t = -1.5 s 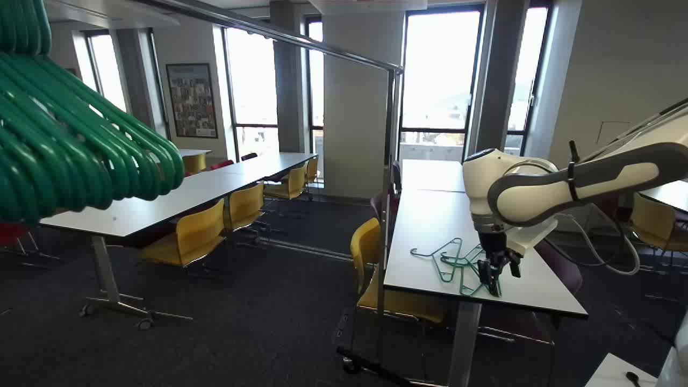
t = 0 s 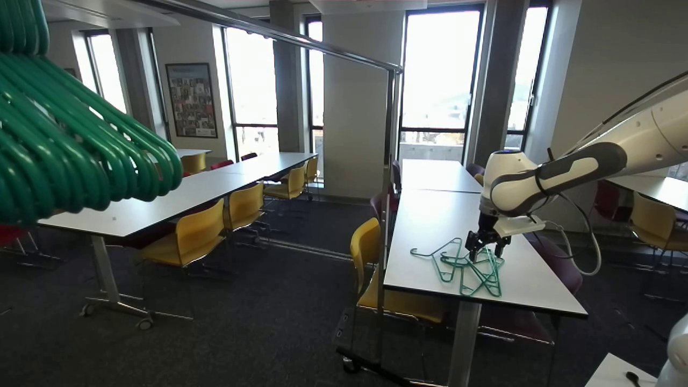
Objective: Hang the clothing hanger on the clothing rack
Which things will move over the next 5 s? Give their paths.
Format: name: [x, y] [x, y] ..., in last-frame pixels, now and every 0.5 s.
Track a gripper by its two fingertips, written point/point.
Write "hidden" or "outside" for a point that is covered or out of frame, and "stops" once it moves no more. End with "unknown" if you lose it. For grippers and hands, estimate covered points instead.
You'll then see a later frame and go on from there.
gripper: [496, 256]/[473, 261] [496, 250]/[473, 254] [498, 253]/[473, 256] [496, 259]/[470, 260] [483, 252]/[459, 251] [480, 251]/[457, 250] [465, 248]/[442, 244] [464, 255]/[443, 249] [468, 261]/[448, 256] [466, 265]/[445, 261] [468, 269]/[447, 266]

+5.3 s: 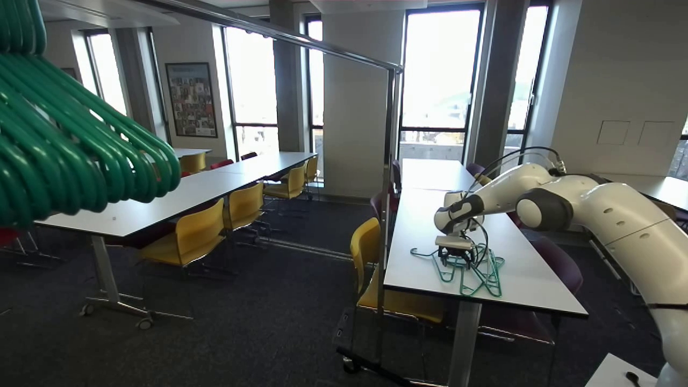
gripper: [467, 269]/[447, 266] [468, 276]/[447, 273] [465, 282]/[451, 281] [462, 281]/[458, 281] [461, 281]/[458, 280] [461, 276]/[450, 275] [458, 276]/[452, 275] [456, 275]/[454, 275] [451, 270]/[449, 269] stops

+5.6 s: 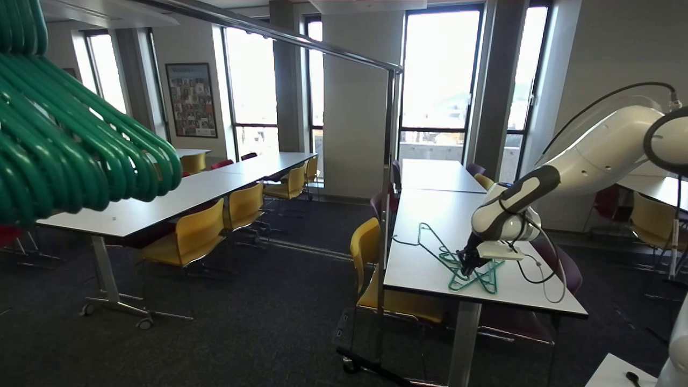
green plastic hanger: [432, 249] [426, 257] [419, 266] [408, 248] [403, 223] [396, 217] [383, 197] [368, 173] [355, 146] [354, 103] [350, 103]
gripper: [466, 274]/[463, 274] [470, 284]/[468, 284] [471, 282]/[470, 282] [465, 274]/[464, 273] [458, 251]/[458, 250] [448, 245]/[448, 243] [446, 245]/[446, 243] [428, 235]/[428, 232] [399, 189]/[399, 187] [390, 151]/[391, 148] [386, 143]/[387, 140]

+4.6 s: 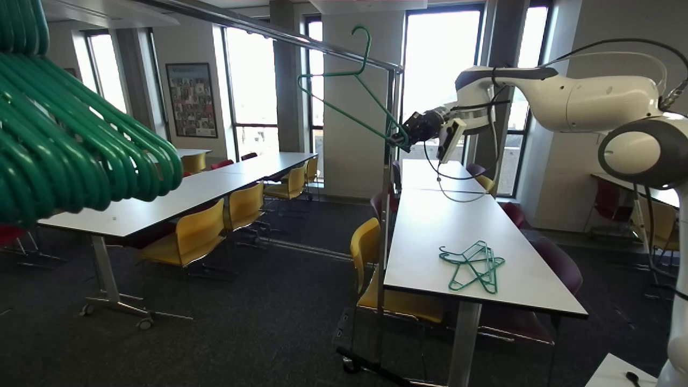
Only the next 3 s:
green plastic hanger: [354, 95] [349, 105] [347, 109] stops
gripper: [389, 146]/[390, 143] [386, 144]/[386, 141] [391, 142]/[391, 138] [394, 150]/[393, 130] [401, 169]/[396, 145] [442, 203]/[431, 190] [474, 220]/[462, 221]

